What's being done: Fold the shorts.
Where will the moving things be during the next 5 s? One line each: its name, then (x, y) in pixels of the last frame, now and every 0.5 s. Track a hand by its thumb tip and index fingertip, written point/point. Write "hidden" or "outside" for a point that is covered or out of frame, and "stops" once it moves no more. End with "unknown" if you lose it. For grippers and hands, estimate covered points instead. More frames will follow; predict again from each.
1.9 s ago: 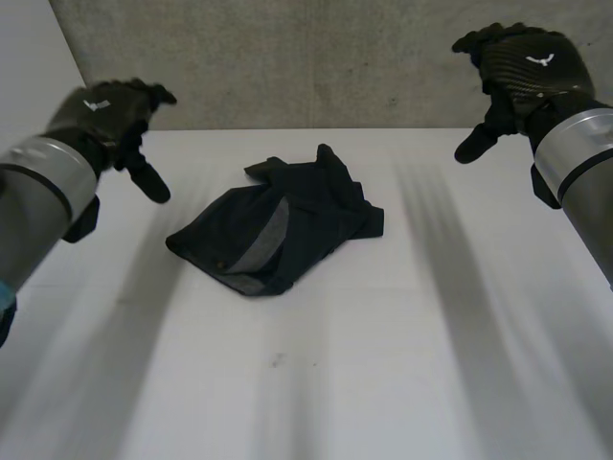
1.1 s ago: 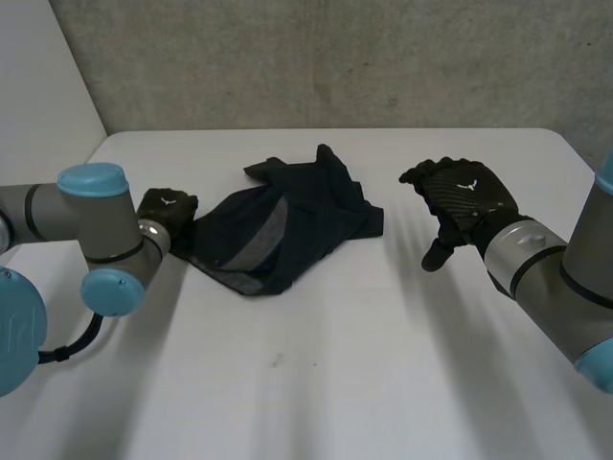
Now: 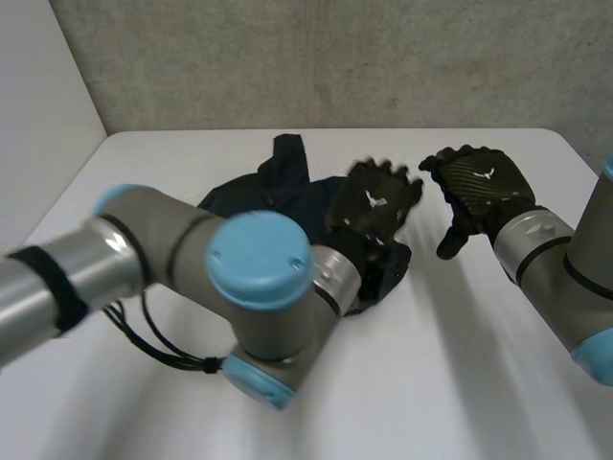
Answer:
dark navy shorts: (302, 232) (296, 236) (305, 233) (324, 250) (325, 256) (325, 257) (315, 229) (294, 136) (296, 223) (311, 227) (311, 227)
left gloved robot hand: (393, 255)/(419, 185) (197, 199)/(211, 134) (213, 244)/(230, 205) (266, 283)/(293, 232) (204, 275)/(225, 216) (191, 301)/(217, 248) (198, 243)/(216, 201) outside (181, 100)/(187, 62) (222, 161)/(226, 80) (262, 294)/(271, 235)
right gloved robot hand: (443, 254)/(421, 167) (392, 303)/(366, 211) (406, 249)/(398, 204) (443, 217)/(425, 162) (383, 317)/(362, 246) (352, 345)/(341, 281) (379, 248)/(371, 200) outside (418, 117)/(407, 72) (417, 192)/(407, 116) (428, 244)/(408, 194)

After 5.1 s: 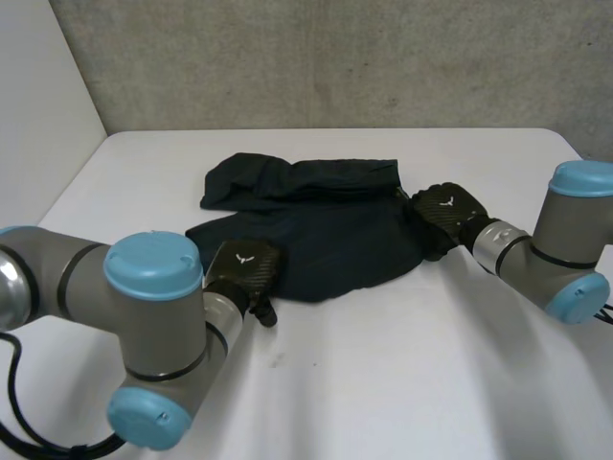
dark navy shorts: (311, 227) (312, 220) (303, 267) (304, 264) (306, 261) (302, 260) (297, 259) (303, 266) (314, 75) (308, 128) (302, 249)
left gloved robot hand: (270, 321)/(281, 266) (262, 271)/(268, 245) (216, 308)/(236, 267) (215, 309)/(232, 271) (213, 310)/(229, 274) (197, 300)/(213, 269) (178, 287)/(193, 260) (185, 254)/(200, 229) (137, 49)/(156, 44) (153, 137)/(179, 100) (160, 272)/(198, 205)
right gloved robot hand: (430, 255)/(408, 210) (428, 238)/(408, 204) (428, 293)/(408, 259) (422, 292)/(404, 256) (416, 291)/(399, 253) (427, 277)/(407, 236) (442, 259)/(418, 217) (424, 267)/(404, 237) (459, 58)/(446, 48) (447, 169)/(427, 131) (450, 305)/(422, 269)

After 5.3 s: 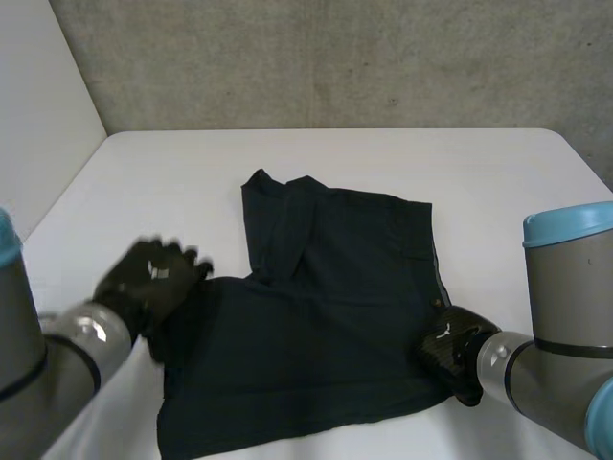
dark navy shorts: (299, 321) (299, 321) (299, 321) (299, 321) (299, 321) (297, 316) (297, 310) (299, 305) (302, 296) (310, 293) (324, 298)
left gloved robot hand: (165, 353)/(209, 267) (272, 205)/(309, 170) (271, 216)/(287, 197) (227, 228)/(252, 184) (247, 223)/(262, 193) (212, 243)/(225, 221) (202, 317)/(219, 275) (201, 402)/(224, 336) (205, 426)/(229, 359) (183, 374)/(201, 334) (155, 325)/(170, 293)
right gloved robot hand: (451, 387)/(419, 353) (448, 378)/(411, 340) (448, 377)/(411, 339) (447, 377)/(409, 338) (449, 376)/(411, 338) (447, 375)/(408, 336) (443, 353)/(411, 315) (438, 325)/(416, 289) (436, 310)/(419, 275) (451, 336)/(427, 301) (473, 343)/(443, 309)

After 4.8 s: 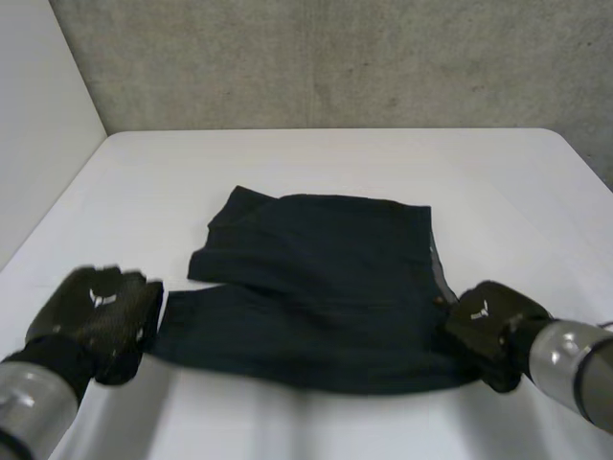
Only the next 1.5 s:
dark navy shorts: (316, 298) (335, 299) (333, 276) (331, 253)
left gloved robot hand: (140, 358)/(155, 325) (177, 276)/(193, 245) (201, 250)/(221, 204) (224, 223)/(250, 162)
right gloved robot hand: (474, 369)/(442, 336) (470, 303)/(444, 268) (458, 287)/(435, 253) (445, 271)/(425, 237)

